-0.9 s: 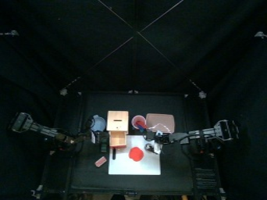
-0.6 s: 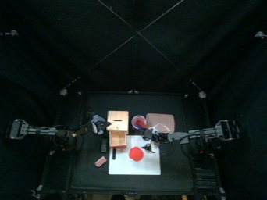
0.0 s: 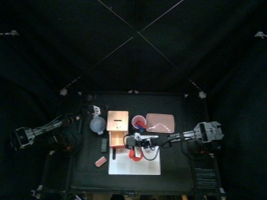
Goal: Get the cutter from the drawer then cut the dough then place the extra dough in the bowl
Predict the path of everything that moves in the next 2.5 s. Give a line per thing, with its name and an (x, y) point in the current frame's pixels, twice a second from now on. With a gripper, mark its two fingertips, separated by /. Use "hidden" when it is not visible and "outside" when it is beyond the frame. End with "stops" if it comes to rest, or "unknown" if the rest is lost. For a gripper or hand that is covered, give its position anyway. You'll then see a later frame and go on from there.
wooden drawer with red front: (118, 139) (118, 139) (118, 139) (118, 139) (118, 132) (118, 128)
left gripper: (108, 112)/(108, 110) (116, 112)/(116, 110) stops
right gripper: (129, 149)/(129, 147) (123, 150)/(123, 148) (118, 152)/(118, 149) (117, 150)/(117, 148) (116, 144)/(116, 142) (115, 140)/(115, 138)

